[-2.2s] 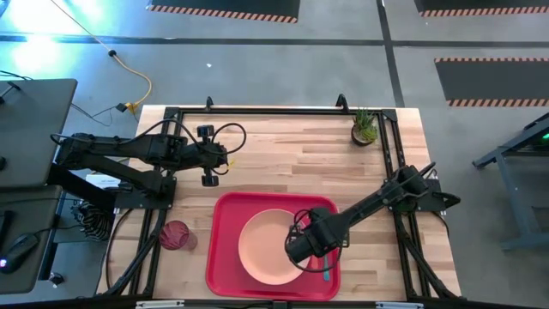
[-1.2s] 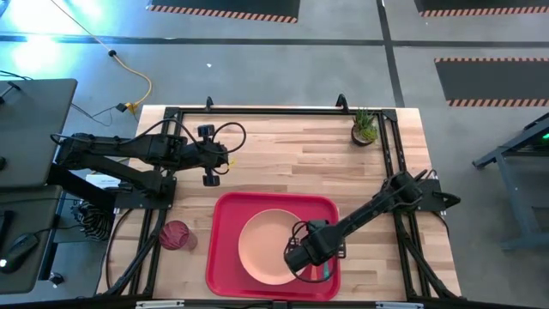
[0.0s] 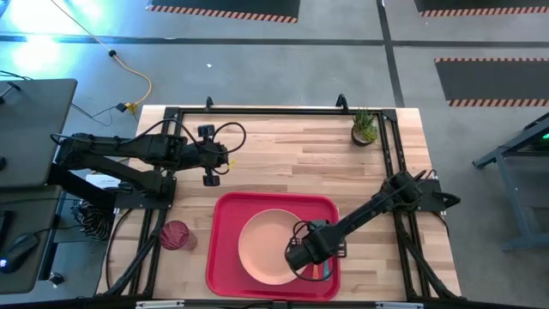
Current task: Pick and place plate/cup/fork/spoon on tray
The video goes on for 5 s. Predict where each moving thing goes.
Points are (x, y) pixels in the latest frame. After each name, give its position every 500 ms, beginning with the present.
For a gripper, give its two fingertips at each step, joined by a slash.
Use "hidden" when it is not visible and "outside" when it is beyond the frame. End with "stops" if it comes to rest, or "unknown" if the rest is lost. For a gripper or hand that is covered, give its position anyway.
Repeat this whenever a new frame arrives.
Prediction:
robot's left gripper: (228, 152)/(228, 153) (228, 152)/(228, 153) (228, 152)/(228, 153) (228, 152)/(228, 153) (226, 148)/(227, 150) (219, 163)/(221, 168) (207, 187)/(207, 193) (195, 201)/(194, 205) (190, 202)/(188, 206) (173, 208)/(171, 214) (174, 213)/(173, 218)
robot's right gripper: (315, 251)/(316, 251) (314, 250)/(318, 251) (313, 250)/(318, 251) (316, 248)/(321, 248) (320, 228)/(326, 229) (330, 197)/(335, 196) (331, 174)/(337, 172) (332, 165)/(337, 163) stops

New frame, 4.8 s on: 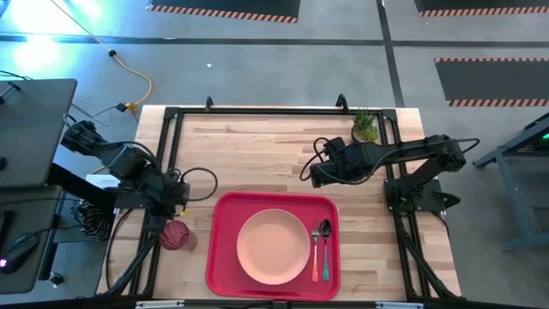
translucent pink cup: (178, 236) (178, 236) (178, 236) (178, 236) (180, 234) (181, 233) (197, 222) (218, 207) (224, 200) (226, 205) (226, 206)
robot's left gripper: (175, 213)/(173, 218) (176, 215)/(175, 220) (177, 216)/(176, 221) (181, 218)/(180, 223) (182, 220)/(182, 222) (180, 219)/(180, 219) (194, 204)/(194, 204) (212, 193)/(212, 193) (216, 183)/(216, 184) (221, 192)/(220, 193) (223, 195)/(223, 195)

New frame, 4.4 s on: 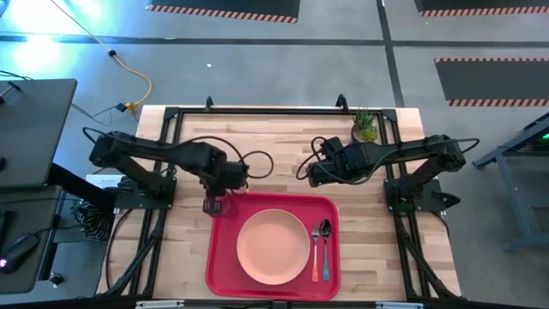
robot's left gripper: (220, 190)/(220, 191) (223, 195)/(223, 196) (223, 195)/(223, 196) (224, 194)/(223, 197) (225, 196)/(224, 200) (225, 190)/(225, 197) (225, 189)/(225, 196) (225, 181)/(224, 188) (220, 177)/(220, 184) (216, 193)/(217, 201) (209, 207)/(208, 215)
robot's right gripper: (326, 164)/(331, 162) (325, 164)/(330, 162) (325, 164)/(330, 162) (325, 164)/(330, 162) (325, 164)/(330, 162) (325, 164)/(330, 163) (325, 165)/(330, 163) (325, 167)/(330, 165) (325, 184)/(330, 182) (323, 226)/(328, 225) (317, 277)/(322, 276)

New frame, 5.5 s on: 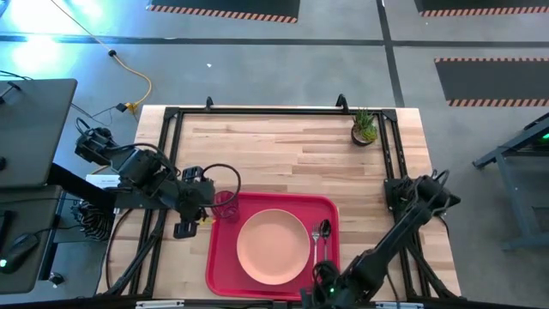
robot's left gripper: (209, 206)/(208, 215) (210, 205)/(209, 214) (210, 205)/(209, 214) (210, 205)/(209, 214) (210, 205)/(209, 214) (210, 205)/(209, 214) (210, 205)/(209, 214) (209, 203)/(207, 212) (197, 201)/(194, 210) (199, 213)/(194, 221) (192, 205)/(187, 212)
robot's right gripper: (312, 303)/(317, 302) (314, 306)/(319, 305) (315, 307)/(320, 307) outside (318, 306)/(323, 305) (319, 298)/(325, 297) (316, 303)/(321, 302) (302, 296)/(306, 296) (288, 278)/(292, 276) (282, 261)/(285, 258) (280, 253)/(284, 250)

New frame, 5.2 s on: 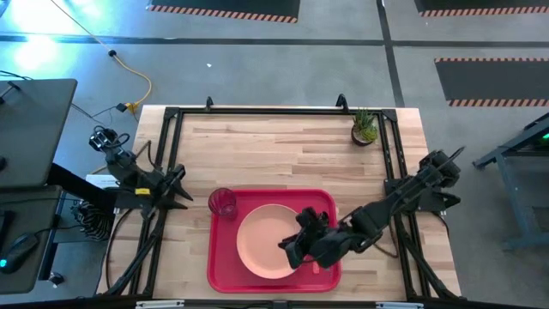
robot's left gripper: (192, 201)/(187, 208) (194, 204)/(191, 209) (194, 205)/(193, 206) (198, 194)/(198, 195) stops
robot's right gripper: (279, 245)/(282, 242) (290, 198)/(292, 193) (351, 139)/(354, 134) (354, 157)/(356, 152) (350, 168)/(351, 164) (348, 176)/(349, 172) (342, 181)/(342, 177) (341, 182)/(342, 178) stops

